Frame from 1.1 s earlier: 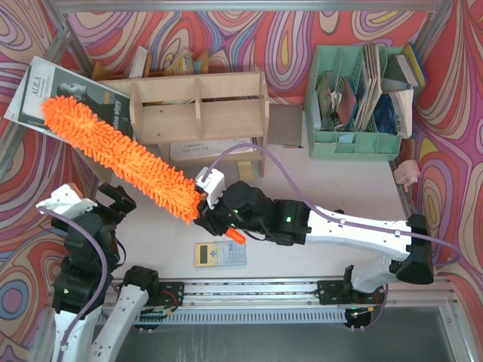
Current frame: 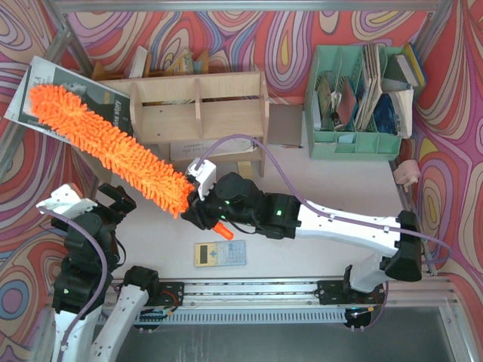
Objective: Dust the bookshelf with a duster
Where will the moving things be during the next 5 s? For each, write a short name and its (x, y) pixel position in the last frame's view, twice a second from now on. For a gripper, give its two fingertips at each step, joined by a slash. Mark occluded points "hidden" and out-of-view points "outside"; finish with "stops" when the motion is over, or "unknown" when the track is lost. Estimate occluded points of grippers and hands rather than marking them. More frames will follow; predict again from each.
orange fluffy duster: (122, 157) (135, 154) (152, 160) (168, 167) (173, 187) (174, 206) (174, 216) (173, 224) (175, 219) (177, 213) (176, 215)
robot's left gripper: (91, 205)/(119, 186) (91, 205)/(119, 186) (90, 207)/(117, 187) (98, 210)/(119, 190) (133, 198)/(145, 181) (148, 196)/(155, 181) (147, 207)/(148, 205) (147, 217)/(147, 213) (148, 217)/(147, 213) (152, 211)/(151, 207) (149, 219)/(148, 212)
robot's right gripper: (182, 215)/(187, 209) (188, 204)/(194, 199) (219, 205)/(223, 198) (239, 211)/(243, 204) (245, 224)/(248, 217) (245, 236)/(247, 228) (241, 243)/(242, 236) (238, 237)/(242, 225) (238, 230)/(246, 214) (239, 225)/(248, 210) (242, 220)/(254, 205)

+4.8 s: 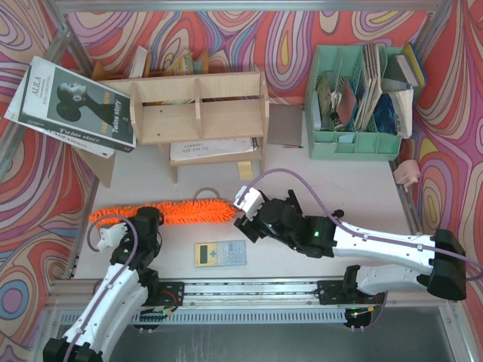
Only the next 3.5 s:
robot's left gripper: (149, 213)/(148, 210) (148, 224)/(147, 209) (134, 211)/(144, 186) (136, 187)/(160, 173) (130, 193)/(154, 184) (136, 190)/(160, 182) stops
robot's right gripper: (240, 223)/(250, 208) (245, 215)/(259, 201) (258, 195)/(282, 181) (286, 167)/(314, 166) (302, 158)/(329, 162) (317, 166)/(342, 172) (318, 175)/(342, 177) (313, 175)/(336, 174)

